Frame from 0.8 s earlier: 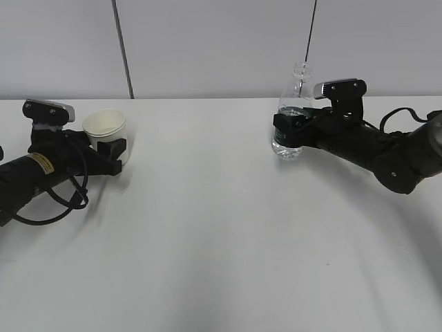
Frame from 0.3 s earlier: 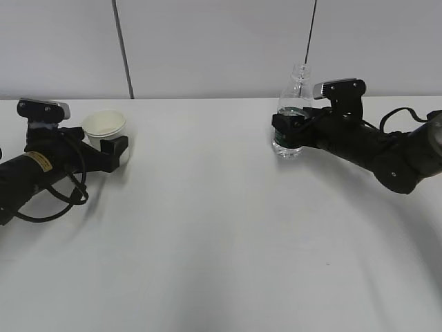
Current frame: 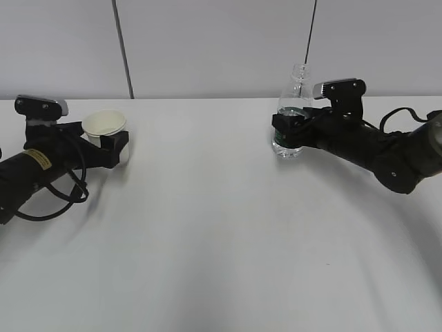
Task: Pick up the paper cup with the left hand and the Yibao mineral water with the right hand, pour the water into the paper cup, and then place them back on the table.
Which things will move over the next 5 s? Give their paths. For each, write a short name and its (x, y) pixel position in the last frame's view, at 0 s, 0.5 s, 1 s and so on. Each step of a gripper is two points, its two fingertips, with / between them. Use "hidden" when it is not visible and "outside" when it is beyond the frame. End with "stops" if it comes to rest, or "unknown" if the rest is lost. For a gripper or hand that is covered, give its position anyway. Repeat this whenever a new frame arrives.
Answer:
robot's left gripper: (93, 129)/(122, 135) (91, 120)/(121, 127) (93, 105)/(121, 113) (90, 94)/(119, 102) (69, 77)/(100, 83) (40, 67)/(72, 69) (8, 90)/(43, 89) (6, 129)/(42, 126) outside/(29, 153) outside outside
robot's right gripper: (278, 120)/(303, 115) (278, 113)/(304, 107) (282, 91)/(310, 84) (291, 60)/(322, 53) (315, 35)/(350, 30) (350, 9)/(387, 5) (398, 7)/(440, 7) (393, 51)/(438, 51) (390, 35)/(436, 40) outside outside

